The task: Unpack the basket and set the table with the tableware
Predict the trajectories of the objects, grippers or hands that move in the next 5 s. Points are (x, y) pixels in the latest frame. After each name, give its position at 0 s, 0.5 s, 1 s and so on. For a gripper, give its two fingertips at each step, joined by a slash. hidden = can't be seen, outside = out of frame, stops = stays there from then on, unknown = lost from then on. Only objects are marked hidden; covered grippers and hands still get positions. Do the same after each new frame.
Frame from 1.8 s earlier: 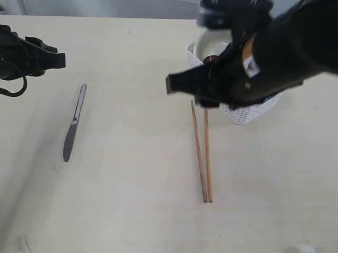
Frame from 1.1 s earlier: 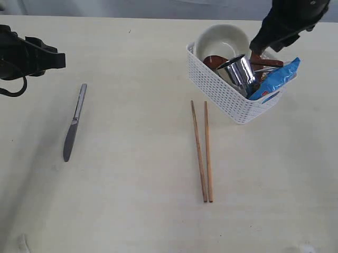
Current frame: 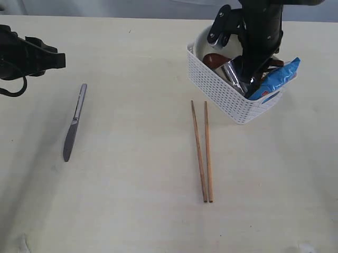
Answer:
red-brown wooden spoon: (238, 62) (248, 43) (258, 24) (243, 18) (190, 81) (176, 128) (179, 133) (177, 130) (177, 134) (177, 134) (175, 124)
robot's right gripper: (259, 71)/(266, 55) (262, 66)/(265, 59) (271, 39)/(276, 32) (259, 39)/(269, 36) (180, 126)/(191, 125) (171, 152)/(181, 153) (173, 153)/(183, 155) (170, 149)/(180, 151) (171, 158)/(180, 159) stops

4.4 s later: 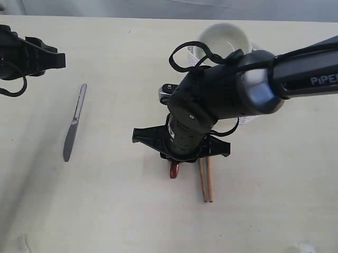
red-brown wooden spoon: (177, 137) (175, 126) (174, 115) (170, 116) (175, 143) (176, 156) (174, 154) stops
white bowl: (222, 48) hidden hidden hidden (222, 48) (222, 48) (222, 48) (222, 48) (222, 48) (221, 45) (219, 41)
steel cup: hidden hidden hidden (237, 76) (237, 76) hidden (237, 76) (237, 76) (237, 76) (233, 74) (226, 70)
metal fork: hidden hidden hidden (253, 72) hidden hidden hidden (253, 72) (253, 72) (249, 71) (243, 69)
white plastic basket: (238, 82) (238, 82) (238, 82) (238, 82) (238, 82) (238, 82) (238, 82) (238, 82) (238, 82) (235, 79) (231, 75)
blue snack packet: hidden hidden hidden (276, 80) (276, 80) (276, 80) (276, 80) (276, 80) (276, 80) (270, 78) (260, 76)
brown round plate: hidden hidden hidden (242, 70) (242, 70) hidden (242, 70) (242, 70) (242, 70) (239, 68) (234, 66)
robot's right gripper: (171, 156)/(180, 157) (170, 156)/(179, 157) (181, 148)/(190, 145) (195, 91)/(189, 84) (163, 111)/(154, 111) (173, 123)/(165, 122) (177, 117)/(161, 116) outside (266, 38)/(282, 35) (232, 28)/(246, 23) (227, 34)/(240, 27)

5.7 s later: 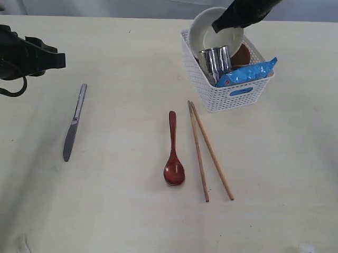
white bowl: (216, 35) (211, 1) (148, 70) (136, 119) (135, 121) (133, 123) stops
steel cup: (216, 64) (207, 59) (207, 59) (209, 59) stops
metal fork: (233, 66) (226, 58) stops
robot's right gripper: (236, 22)/(237, 21) outside (169, 62)/(171, 61) (156, 108)/(158, 108) (153, 112)/(155, 112) (143, 112)/(162, 108) (162, 20)/(180, 17) (237, 17)/(263, 8) (219, 47)/(245, 35) (201, 49)/(227, 41) (198, 52)/(223, 44)

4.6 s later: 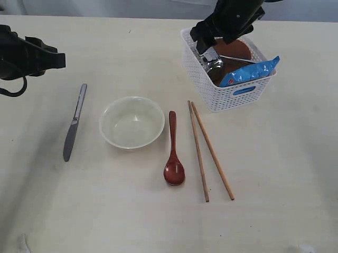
steel cup: (209, 59) (210, 58) (212, 57) (215, 36) (203, 16) (178, 16) (150, 23) (145, 25) (145, 25) (144, 28) (143, 35)
robot's left gripper: (30, 54)/(53, 56) (30, 54)/(53, 56) (30, 54)/(53, 56) (30, 54)/(53, 56) (30, 54)/(53, 56) (30, 54)/(53, 56) (34, 18)/(57, 19) outside outside outside outside/(119, 25)
robot's right gripper: (200, 50)/(226, 42) (196, 49)/(222, 42) (194, 61)/(218, 55) (196, 43)/(221, 37) (192, 5)/outside (144, 29)/(163, 10) (140, 27)/(158, 6) (140, 27)/(158, 6) (140, 27)/(158, 6) (140, 27)/(158, 6) (140, 43)/(153, 18)

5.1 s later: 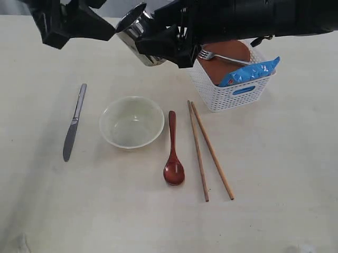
steel cup: (143, 36) (143, 36) (144, 36) (131, 31) (108, 24) (97, 24) (95, 42) (99, 56) (100, 60) (93, 59) (93, 59)
robot's left gripper: outside/(117, 31) (125, 15)/(122, 53) (136, 31)/(135, 52) (136, 45)/(136, 52) (100, 40)/(100, 44) (84, 29)/(84, 31) (89, 53)/(89, 55) (94, 67)/(94, 69) (93, 60)/(95, 74) (85, 38)/(92, 60) (108, 22)/(116, 42)
robot's right gripper: (139, 45)/(152, 19) (137, 47)/(149, 21) (136, 47)/(148, 21) (136, 47)/(146, 18) (148, 26)/(161, 4) (170, 12)/outside (170, 12)/outside (170, 12)/outside (170, 12)/outside (170, 10)/outside (194, 5)/outside

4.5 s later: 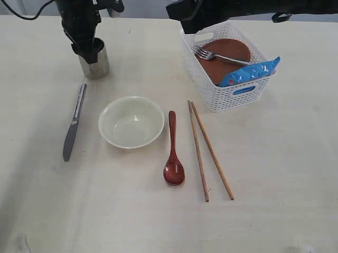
metal fork: (223, 57) (223, 57) (223, 57) (223, 57) (223, 57) (223, 57) (223, 57) (224, 57) (231, 47) (236, 31) (235, 22)
white plastic basket: (227, 67) (227, 67) (227, 67) (227, 67) (227, 67) (227, 67) (227, 67) (227, 67) (230, 65) (233, 62) (233, 63)
brown round plate: (224, 61) (224, 61) (224, 61) (224, 61) (224, 61) (224, 61) (224, 61) (224, 62) (227, 60) (230, 56) (230, 57)
robot's left gripper: (85, 40)/(92, 62) (105, 22)/(114, 42) (156, 9)/(158, 32) (201, 27)/(198, 54) (164, 27)/(165, 51) stops
robot's right gripper: (170, 11)/outside (193, 5)/outside outside (253, 10)/(272, 2) (225, 26)/(239, 12) (227, 58)/(239, 44) (218, 63)/(229, 49) (229, 64)/(230, 62) (230, 55)/(231, 53) (233, 34)/(235, 33) (229, 36)/(230, 35)

